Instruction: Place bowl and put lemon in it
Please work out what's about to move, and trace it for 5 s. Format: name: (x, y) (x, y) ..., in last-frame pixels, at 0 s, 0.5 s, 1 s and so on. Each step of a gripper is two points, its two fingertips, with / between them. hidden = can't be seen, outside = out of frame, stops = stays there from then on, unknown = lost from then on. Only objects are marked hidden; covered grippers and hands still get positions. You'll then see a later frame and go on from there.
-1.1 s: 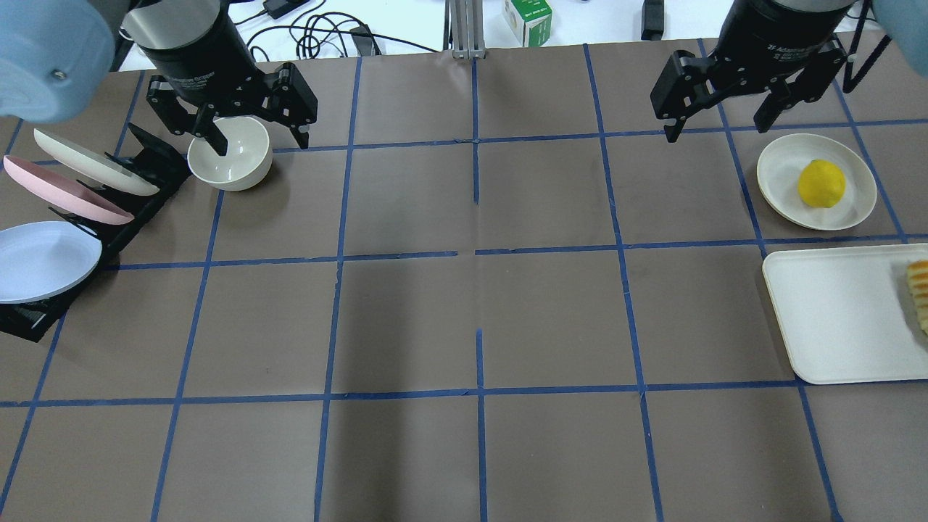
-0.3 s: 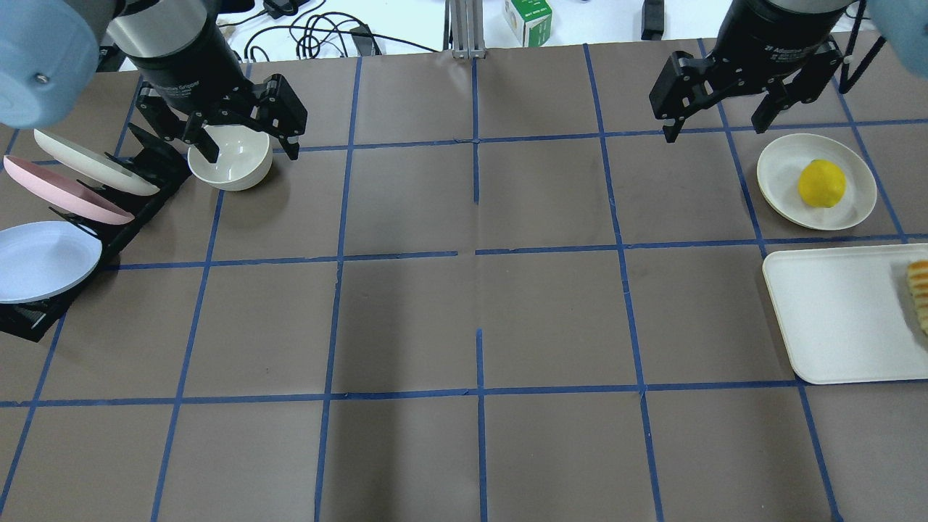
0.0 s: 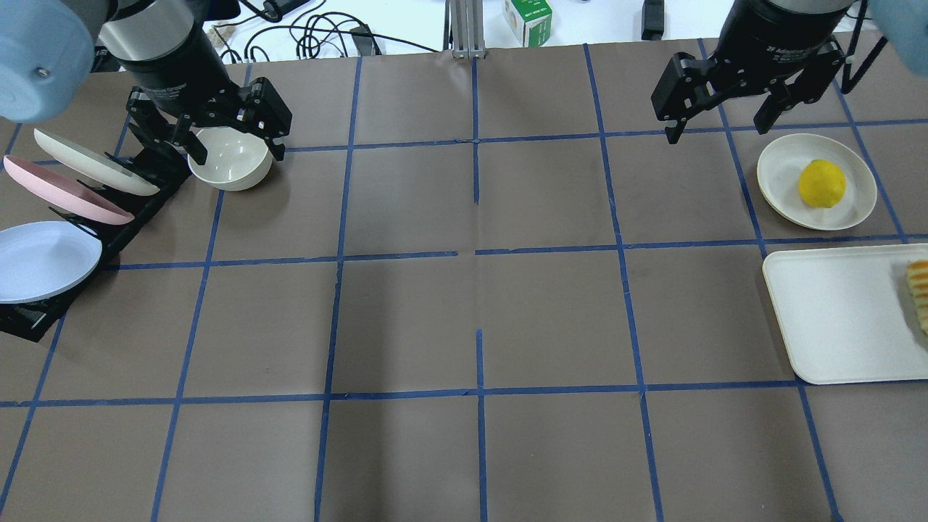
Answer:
white bowl: (231, 154) (231, 154) (231, 154) (232, 153) (235, 153) (238, 152) (236, 158) (235, 164) (243, 163) (300, 159) (391, 165)
yellow lemon: (821, 183) (821, 183) (821, 183) (821, 183) (821, 183) (821, 183) (821, 183) (821, 183) (820, 183) (823, 175) (813, 152)
robot's left gripper: (207, 158)/(277, 154) (149, 152)/(208, 144) (161, 156)/(210, 151) (173, 158)/(218, 157) (185, 170)/(225, 167) (203, 172)/(214, 171) (203, 169)/(203, 169) (199, 169)/(199, 169) (202, 169)/(202, 169) (255, 170)/(255, 170) (369, 178)/(369, 178)
robot's right gripper: (672, 137)/(754, 128) (673, 139)/(755, 130) (671, 147)/(751, 139) (688, 132)/(764, 127) (810, 133)/(884, 137) (844, 150)/(910, 153) (823, 156)/(882, 160) (806, 164)/(861, 171) (792, 172)/(843, 180) (802, 172)/(837, 178) (800, 142)/(838, 146)

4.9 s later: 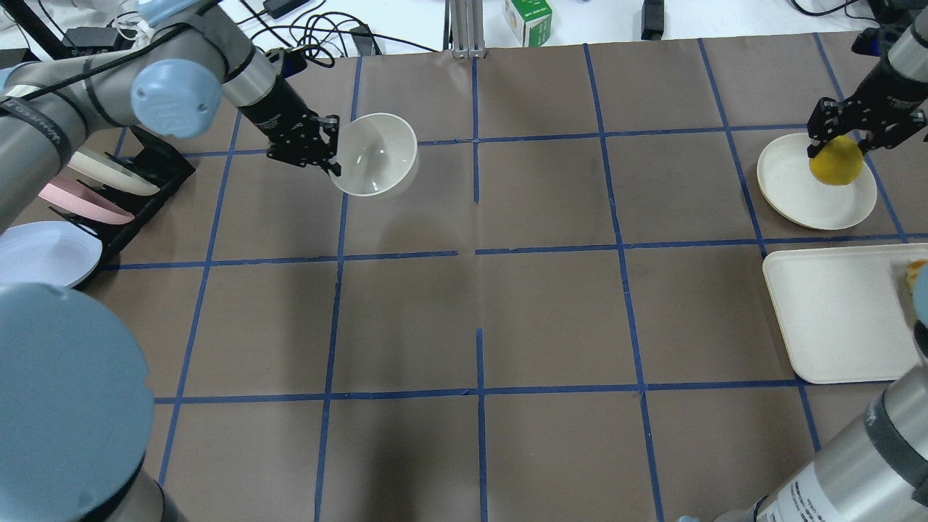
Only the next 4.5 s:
white bowl: (374, 155) (433, 191) (472, 216) stops
yellow lemon: (837, 160) (751, 132) (673, 118) (610, 134) (548, 155) (489, 183) (471, 202) (469, 216) stops
robot's left gripper: (336, 173)/(336, 173) (414, 203)/(414, 203) (430, 231)/(433, 230) (400, 215)/(436, 209) (303, 165)/(362, 158) (214, 157)/(284, 152) (203, 158)/(275, 154) (208, 159)/(280, 154) stops
robot's right gripper: (811, 154)/(847, 159) (728, 115)/(768, 115) (652, 112)/(692, 112) (585, 127)/(625, 130) (521, 149)/(558, 153) (465, 178)/(500, 182) (455, 208)/(489, 210) (455, 214)/(488, 217) (453, 213)/(489, 216) (463, 195)/(516, 200)

